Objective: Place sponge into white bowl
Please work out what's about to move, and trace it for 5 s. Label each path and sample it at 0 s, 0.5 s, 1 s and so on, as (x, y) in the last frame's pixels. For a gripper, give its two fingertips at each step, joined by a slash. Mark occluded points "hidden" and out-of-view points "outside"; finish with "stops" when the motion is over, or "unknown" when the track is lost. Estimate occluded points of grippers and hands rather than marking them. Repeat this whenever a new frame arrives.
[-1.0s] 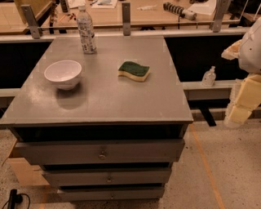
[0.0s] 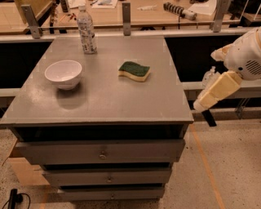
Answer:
green and yellow sponge: (134, 71) (134, 71) (134, 71) (134, 71) (134, 71) (134, 71) (134, 71) (132, 71) (130, 71) (115, 65) (101, 58)
robot gripper: (197, 107)/(212, 55) (185, 100)/(203, 54) (173, 92)/(194, 52) (159, 86)/(182, 52) (145, 83)/(166, 55) (140, 82)/(158, 59) (135, 82)/(149, 62) (132, 81)/(142, 65) (131, 79)/(139, 67) (119, 72)/(125, 58) (107, 66)/(112, 48)

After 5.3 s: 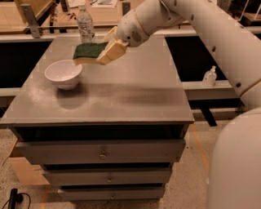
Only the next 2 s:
green and yellow sponge: (91, 53) (81, 59) (73, 62) (69, 65) (71, 68)
robot gripper: (99, 61)/(102, 42) (89, 65)/(89, 47) (81, 67)/(79, 51) (76, 69)/(74, 53) (76, 71)/(73, 56)

